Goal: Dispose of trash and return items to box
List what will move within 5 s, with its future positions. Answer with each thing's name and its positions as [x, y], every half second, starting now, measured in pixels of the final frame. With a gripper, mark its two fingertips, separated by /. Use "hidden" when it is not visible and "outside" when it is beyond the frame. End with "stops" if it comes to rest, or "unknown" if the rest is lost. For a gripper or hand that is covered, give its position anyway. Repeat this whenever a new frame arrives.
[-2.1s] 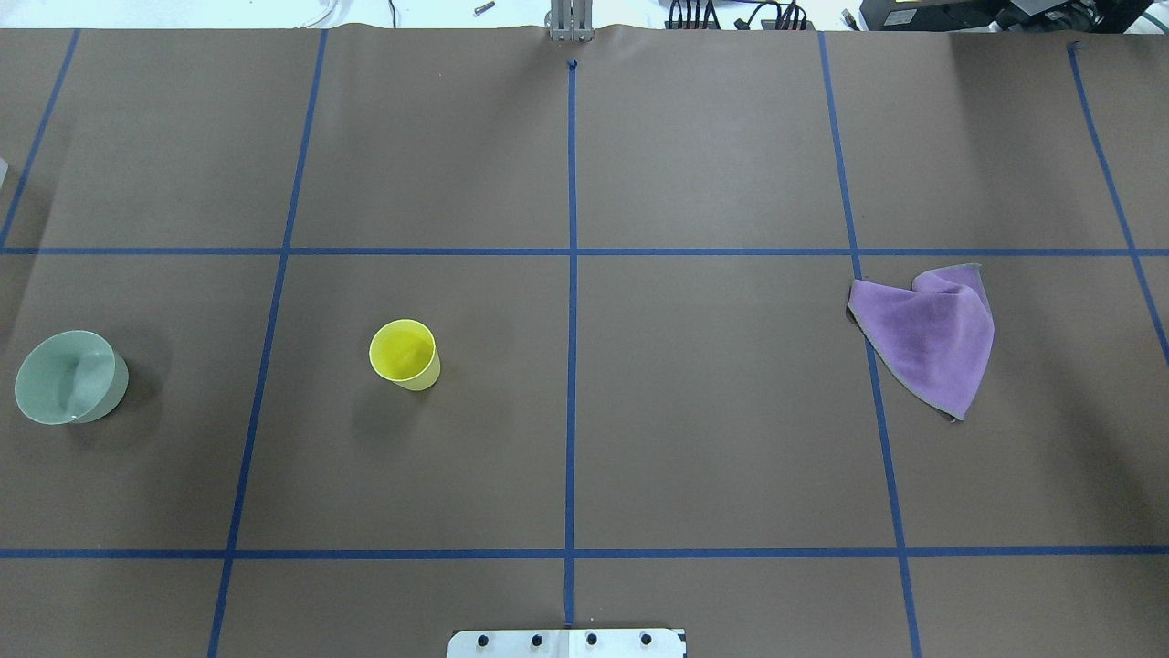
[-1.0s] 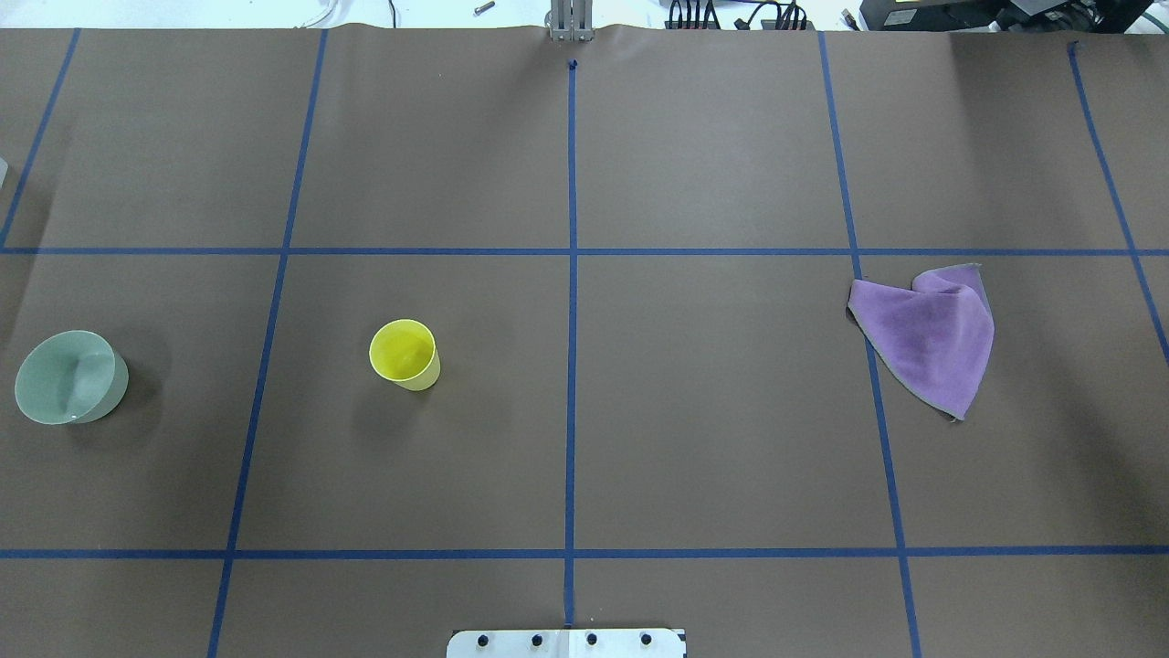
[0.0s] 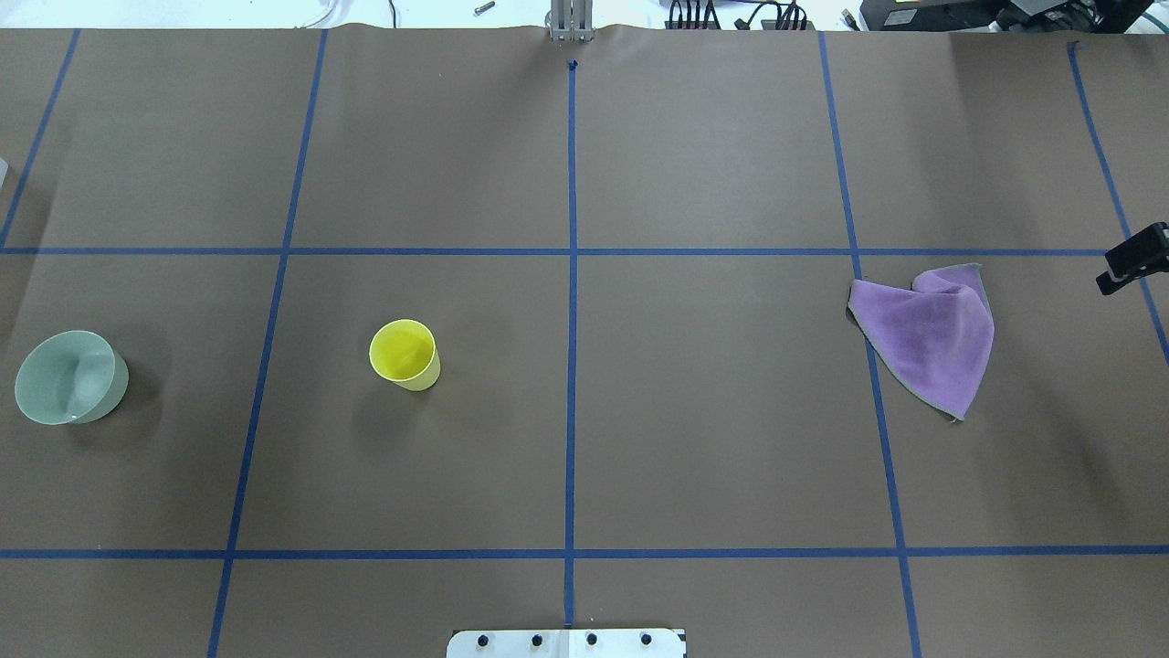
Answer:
purple cloth: [932, 333] [932, 333] [932, 333] [935, 330] [953, 315] [970, 301] [1100, 254] [1154, 228] hidden hidden hidden
pale green bowl: [71, 377] [71, 377] [71, 377] [71, 377] [71, 377] [71, 377] [71, 377] [71, 377] [80, 373] [57, 318] hidden
left gripper: outside outside outside outside outside [40, 265]/[0, 271] [52, 346]/[1, 349] [60, 372]/[9, 370] [56, 373]/[42, 374] [30, 321]/[23, 323] outside
right gripper: [1101, 289]/[1167, 287] [1006, 272]/[1083, 271] [930, 274]/[996, 281] [932, 287]/[982, 292] [967, 275]/[995, 278] [1002, 264]/[1009, 264] [1143, 218]/[1149, 218] outside outside outside outside

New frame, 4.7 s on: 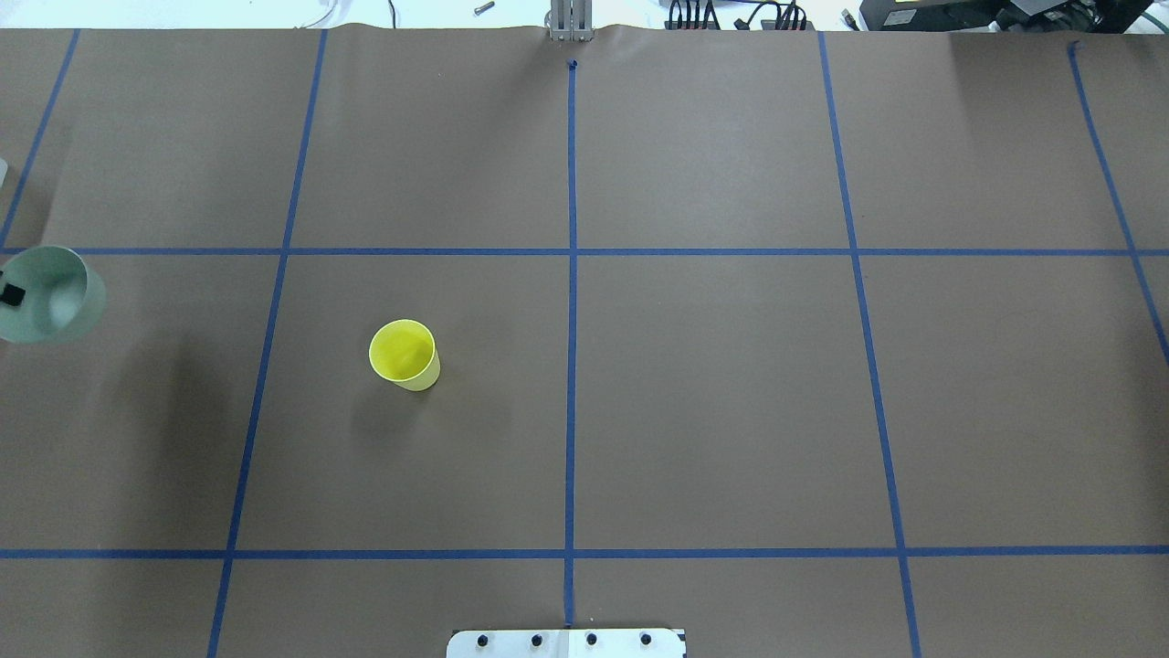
left gripper: [20, 298]/[13, 300] outside outside outside outside outside [69, 155]/[4, 164] [177, 214]/[110, 228] [300, 305]/[224, 317] [367, 359]/[287, 366] [399, 370]/[320, 376]

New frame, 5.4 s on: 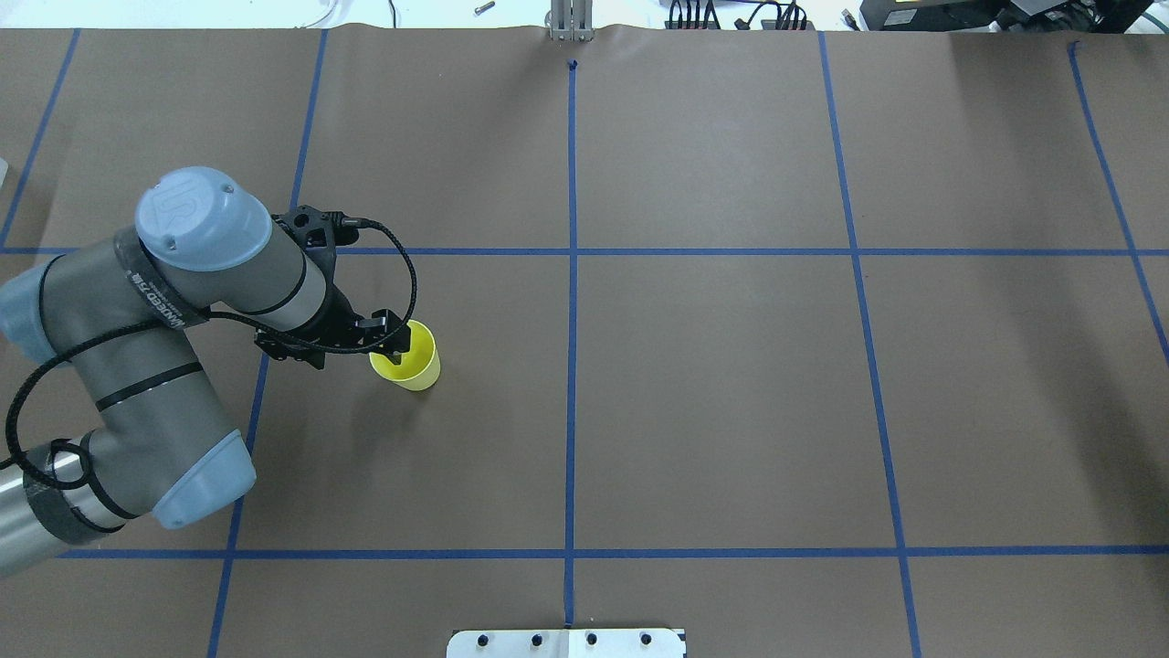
yellow cup: [404, 355] [368, 320] [332, 286] [247, 237] hidden hidden hidden hidden hidden hidden hidden
left gripper: [398, 356]/[321, 364] [353, 321]/[301, 327] [309, 286]/[280, 290] [215, 237]/[206, 239] outside outside outside outside outside outside outside

